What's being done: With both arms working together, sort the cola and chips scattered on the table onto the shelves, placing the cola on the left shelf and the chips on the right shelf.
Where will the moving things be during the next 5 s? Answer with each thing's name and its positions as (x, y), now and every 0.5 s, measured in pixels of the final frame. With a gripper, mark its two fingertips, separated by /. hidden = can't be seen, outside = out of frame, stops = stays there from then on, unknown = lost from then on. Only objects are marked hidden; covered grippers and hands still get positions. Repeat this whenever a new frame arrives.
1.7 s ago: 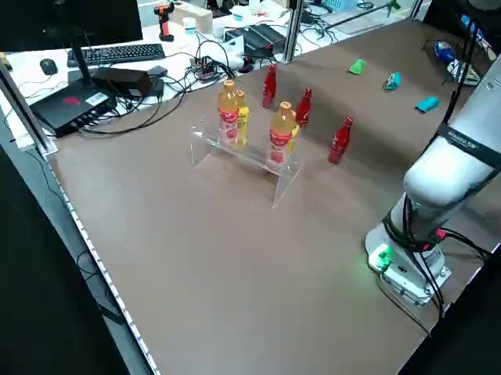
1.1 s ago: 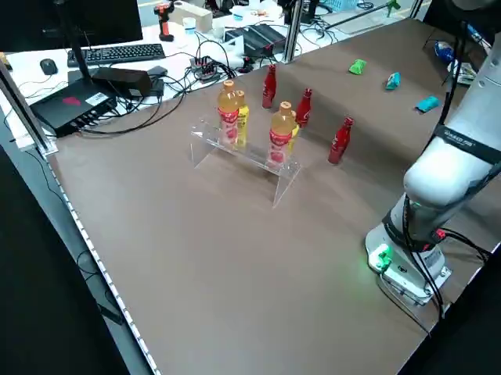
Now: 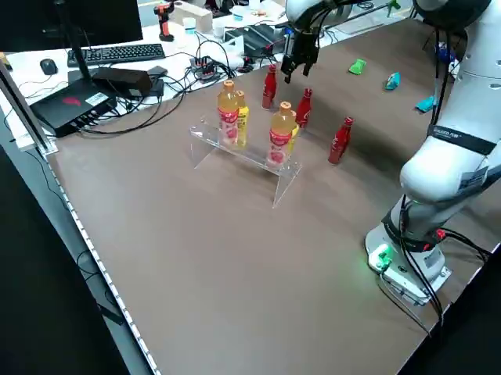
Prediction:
red cola bottle: (269, 87) (269, 87) (269, 87) (269, 87) (269, 87) (268, 87) (268, 87) (272, 66) (275, 56) (275, 51) (272, 73)
robot's left gripper: (304, 75)/(288, 82) (288, 55)/(272, 63) (279, 64)/(263, 71) (277, 65)/(264, 72) (277, 68)/(267, 74) (275, 71)/(268, 75) (272, 70)/(267, 73) (275, 46)/(271, 49) (283, 25)/(277, 27) (283, 19)/(276, 21) (280, 44)/(272, 46)
robot's right gripper: (456, 15)/(446, 17) (437, 42)/(419, 45) (437, 44)/(419, 48) (433, 44)/(416, 47) (412, 51)/(394, 51) (402, 43)/(385, 40) (394, 47)/(378, 44) (384, 53)/(369, 48) (381, 50)/(367, 44) (372, 52)/(359, 46) (365, 58)/(353, 51)

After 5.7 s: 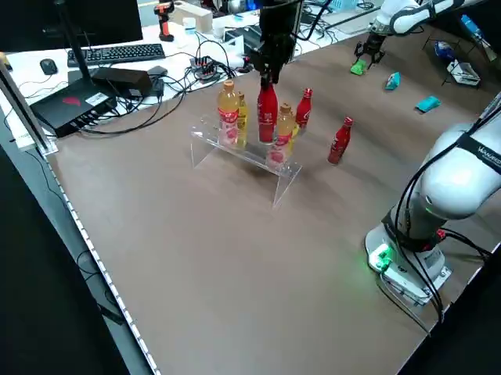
red cola bottle: (267, 111) (268, 120) (270, 128) (271, 135) stops
robot's left gripper: (273, 84)/(266, 88) (273, 104)/(266, 108) (275, 105)/(268, 110) (276, 103)/(265, 110) (284, 63)/(262, 73) (313, 37)/(292, 42) (305, 54)/(289, 61) (308, 73)/(293, 80) (311, 94)/(300, 101) (313, 100)/(304, 105) (312, 98)/(304, 102)
robot's right gripper: (368, 67)/(357, 62) (363, 62)/(360, 61) (388, 39)/(385, 38) outside outside outside outside outside outside outside (454, 7)/(442, 8)

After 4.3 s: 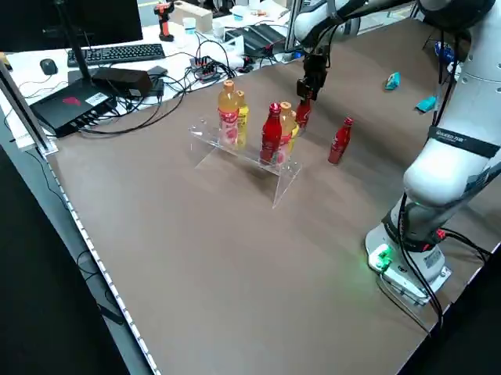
red cola bottle: (303, 111) (303, 111) (303, 111) (303, 111) (303, 111) (303, 111) (295, 103) (280, 88) (265, 73) (255, 81) (247, 98)
robot's left gripper: (312, 99)/(303, 105) (312, 99)/(304, 104) (312, 96)/(304, 100) (310, 93)/(303, 97) (310, 92)/(303, 96) (308, 94)/(304, 97) (305, 78)/(301, 81) (297, 36)/(291, 37) (274, 36)/(265, 38) (255, 61)/(245, 63) (249, 83)/(240, 85)
robot's right gripper: outside outside (435, 25)/(423, 25) (414, 50)/(398, 49) (404, 64)/(389, 63) (400, 78)/(385, 77) (394, 82)/(390, 82) (418, 50)/(414, 51) outside outside outside

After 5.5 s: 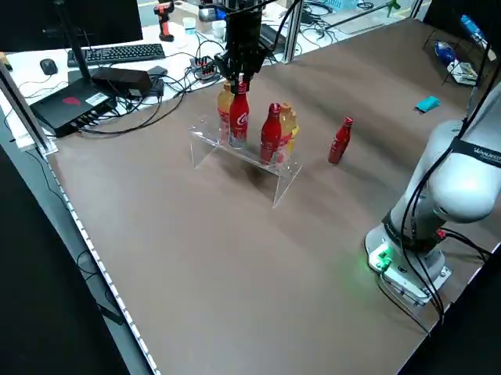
red cola bottle: (239, 116) (239, 116) (239, 116) (241, 117) (246, 120) (250, 122) stops
robot's left gripper: (246, 90)/(236, 92) (244, 92)/(235, 95) (245, 93)/(235, 96) (250, 90)/(241, 93) (254, 96)/(246, 100) (255, 96)/(246, 100) (265, 86)/(246, 93) (271, 51)/(245, 57) (316, 34)/(295, 38) (341, 51)/(323, 55) (342, 80)/(326, 82)
robot's right gripper: outside outside outside outside (471, 12)/(453, 16) (451, 35)/(434, 39) (444, 62)/(425, 68) (440, 78)/(422, 83) (442, 98)/(424, 102) (437, 103)/(426, 105) (433, 101)/(429, 102)

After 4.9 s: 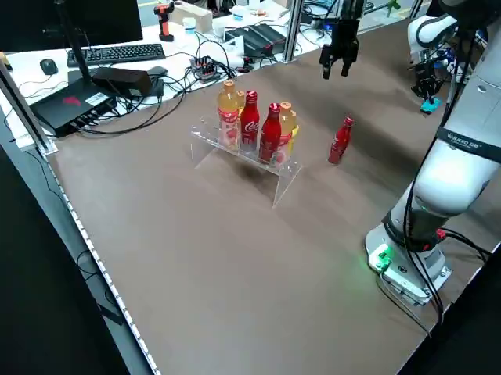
red cola bottle: (340, 141) (340, 141) (340, 141) (340, 141) (340, 141) (340, 141) (340, 142) (338, 140) (334, 133) (325, 111) (309, 85)
blue chip bag: (430, 105) (449, 61) (469, 18) hidden hidden hidden hidden hidden hidden hidden hidden
robot's left gripper: (342, 77)/(326, 79) (344, 97)/(328, 99) (345, 115)/(331, 117) (347, 121)/(336, 123) (351, 123)/(341, 126) (351, 126)/(343, 129) (352, 127)/(344, 130) (352, 128)/(347, 130) (351, 124)/(347, 126) (341, 95)/(337, 97) (328, 52)/(323, 54)
robot's right gripper: (433, 102)/(429, 103) (440, 68)/(436, 69) (477, 7)/(473, 10) outside outside outside outside outside outside outside outside

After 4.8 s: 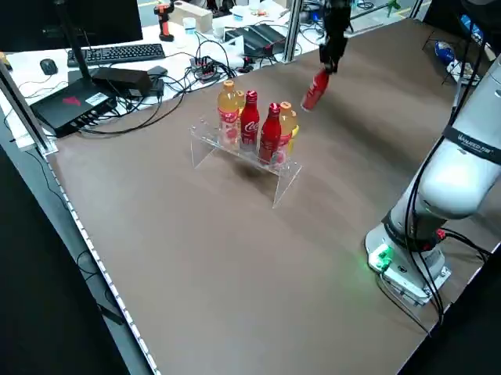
red cola bottle: (316, 89) (297, 78) (278, 67) (259, 60) (241, 69) (234, 80) (228, 91) (225, 99) (222, 108) stops
robot's left gripper: (332, 71)/(328, 73) (320, 40)/(314, 41) (297, 36)/(289, 38) (275, 39)/(266, 40) (257, 48)/(247, 49) (249, 61)/(240, 64) (240, 70)/(231, 74) (233, 80)/(224, 84) (231, 88)/(223, 92) (230, 93)/(222, 97) (227, 97)/(219, 102)

